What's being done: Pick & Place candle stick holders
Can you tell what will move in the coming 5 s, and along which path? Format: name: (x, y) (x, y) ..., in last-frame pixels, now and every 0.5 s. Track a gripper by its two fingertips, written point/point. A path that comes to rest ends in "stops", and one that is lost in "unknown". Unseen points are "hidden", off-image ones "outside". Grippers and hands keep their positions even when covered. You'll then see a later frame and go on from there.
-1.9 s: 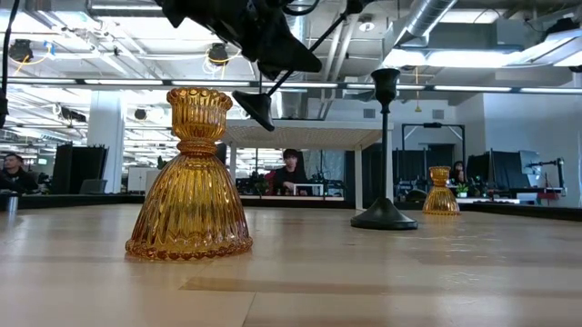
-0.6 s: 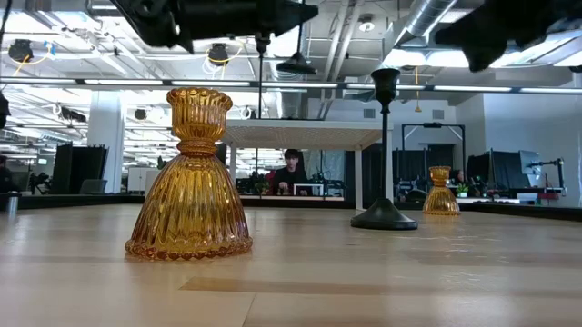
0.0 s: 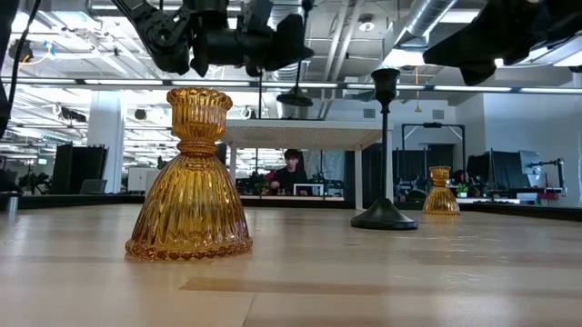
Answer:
black metal candlestick holder: (301, 52) (302, 63) (306, 58) (314, 48) (317, 44) (318, 43) (321, 45) (320, 41) (308, 49) (298, 76) (302, 89)
robot's left gripper: (308, 50)/(309, 49) (309, 63)/(310, 63) (315, 58)/(315, 58) (324, 46)/(324, 46) (328, 39)/(329, 39) (329, 39)/(329, 38) (323, 47)/(326, 45) (302, 42)/(306, 37) (268, 22)/(269, 18) (247, 24)/(247, 24) (246, 26)/(246, 26)
robot's right gripper: (424, 58)/(424, 58) (422, 59)/(422, 59) (394, 10)/(394, 11) (355, 13)/(358, 27) (317, 16)/(323, 27) (314, 19)/(314, 20) (317, 25)/(317, 26) (315, 25)/(315, 25) (302, 40)/(302, 40) (289, 63)/(289, 63) (295, 78)/(295, 78)

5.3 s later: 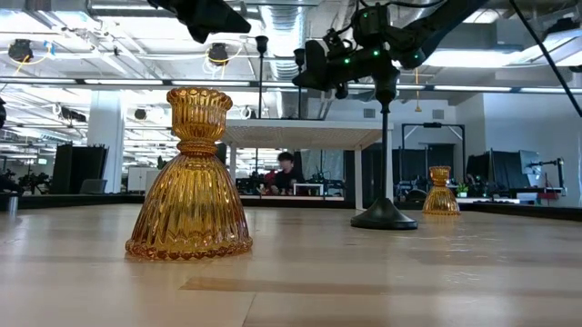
black metal candlestick holder: (385, 150) (385, 150) (385, 150) (385, 150) (385, 150) (385, 150) (385, 150) (385, 150) (389, 134) (391, 71) (367, 22)
robot's left gripper: (246, 27)/(246, 27) (246, 28)/(246, 28) (246, 28)/(246, 28) (244, 37)/(244, 37) (244, 45)/(244, 45) stops
robot's right gripper: (295, 83)/(295, 83) (293, 82)/(297, 86) (311, 65)/(320, 74) (365, 41)/(365, 45) (411, 76)/(410, 77) (428, 122)/(428, 122) (404, 140)/(396, 146) (381, 145)/(371, 157) (364, 123)/(363, 124) (373, 56)/(373, 56) (353, 8)/(353, 8)

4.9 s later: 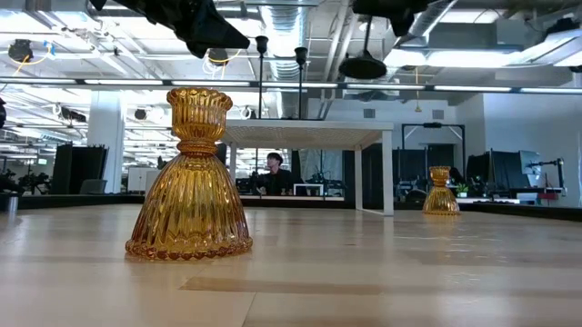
black metal candlestick holder: (369, 19) (355, 42) (340, 65) (338, 93) (339, 96) (339, 97) (340, 98) stops
robot's right gripper: (354, 8)/(354, 9) (342, 31)/(342, 31) (329, 58)/(329, 58) (326, 90)/(326, 90) (328, 91)/(328, 91) (329, 91)/(329, 91) (329, 92)/(329, 92) (328, 91)/(329, 92) (326, 89)/(327, 91) (329, 95)/(332, 97) (330, 96)/(331, 96)

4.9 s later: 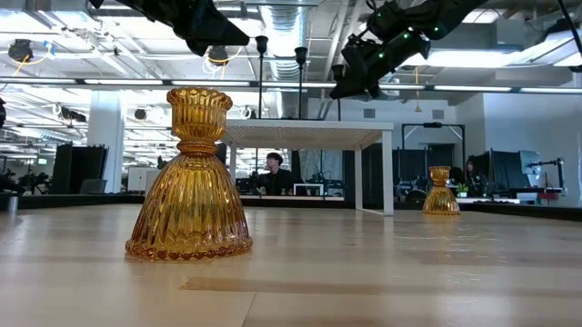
robot's right gripper: (330, 96)/(331, 96) (329, 94)/(330, 95) (331, 97)/(332, 98) (330, 96)/(332, 98) (341, 86)/(346, 92) (402, 66)/(403, 73) (437, 47)/(437, 47) (463, 105)/(463, 105) (457, 151)/(457, 151) (455, 158)/(455, 158) (457, 180)/(457, 180)

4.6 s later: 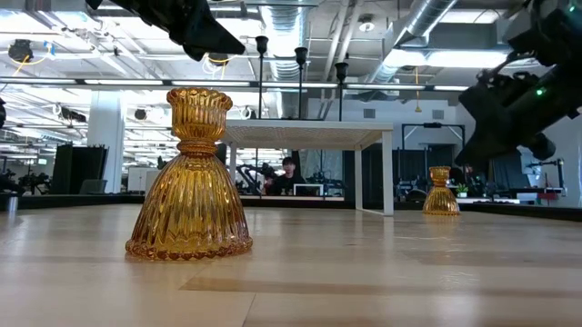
amber glass candlestick holder: (440, 191) (440, 191) (440, 191) (440, 191) (439, 191) (436, 191) (431, 191) (428, 185) (424, 157) (420, 128) (412, 104)
robot's right gripper: (456, 163)/(456, 163) (455, 180)/(455, 180) (441, 187)/(452, 187) (429, 183)/(461, 186) (417, 175)/(445, 179) (414, 195)/(442, 198) (413, 199)/(434, 201) (413, 197)/(431, 199) (416, 176)/(425, 178) (420, 146)/(427, 149) (401, 86)/(407, 89)

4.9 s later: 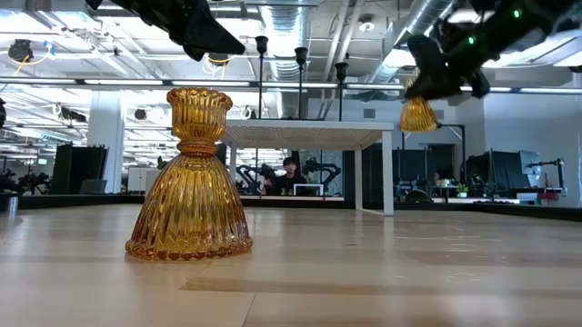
amber glass candlestick holder: (416, 105) (393, 101) (369, 96) (350, 93) (345, 102) stops
robot's left gripper: (241, 48)/(241, 48) (241, 48)/(241, 48) (241, 48)/(241, 48) (241, 48)/(241, 48) (242, 58)/(242, 58) (243, 60)/(243, 60) (244, 60)/(243, 60) (244, 60)/(244, 60) (241, 49)/(241, 49) (197, 9)/(196, 9) (123, 42)/(122, 41)
robot's right gripper: (406, 98)/(413, 100) (367, 77)/(373, 80) (343, 85)/(349, 87) (343, 86)/(349, 89) (336, 99)/(342, 102) (336, 101)/(343, 103) (334, 105)/(349, 109) (346, 78)/(360, 84) (382, 62)/(385, 70) (394, 86)/(394, 86) (391, 72)/(391, 72)

